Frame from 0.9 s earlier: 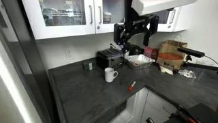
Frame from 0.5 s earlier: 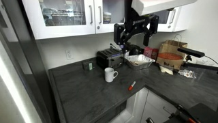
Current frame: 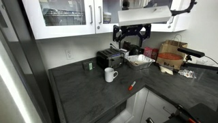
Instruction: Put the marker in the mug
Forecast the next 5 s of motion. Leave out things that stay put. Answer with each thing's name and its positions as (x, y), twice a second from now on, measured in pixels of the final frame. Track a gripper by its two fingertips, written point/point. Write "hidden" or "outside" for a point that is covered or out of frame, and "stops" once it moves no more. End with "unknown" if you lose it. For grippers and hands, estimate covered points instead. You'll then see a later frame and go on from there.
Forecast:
marker with orange cap: (132, 86) (132, 86) (132, 86) (132, 86) (132, 86) (132, 86) (132, 86) (132, 86) (132, 86) (131, 83) (130, 78)
gripper: (138, 46)/(120, 47) (137, 59)/(124, 58) (127, 75)/(118, 72) (126, 76)/(117, 72) (133, 78)/(125, 74) (136, 83)/(128, 78) (139, 86)/(131, 81) (140, 86)/(132, 81) (136, 85)/(131, 82) (135, 83)/(133, 83) (133, 75)/(131, 75)

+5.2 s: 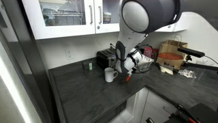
marker with orange cap: (129, 77) hidden hidden hidden hidden hidden hidden hidden hidden hidden (109, 73)
gripper: (133, 72)/(131, 71) (131, 66)/(129, 66) (132, 64)/(130, 64) (132, 60)/(130, 60) (125, 59)/(123, 59) (121, 58)/(119, 58) (117, 58)/(116, 58) (114, 57)/(112, 57) (111, 61)/(110, 61) (112, 63)/(107, 62) (115, 59)/(108, 56)

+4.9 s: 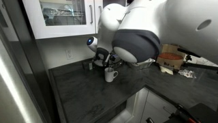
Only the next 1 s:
gripper: (114, 60)/(107, 58) (117, 57)/(110, 54) (118, 59)/(111, 55)

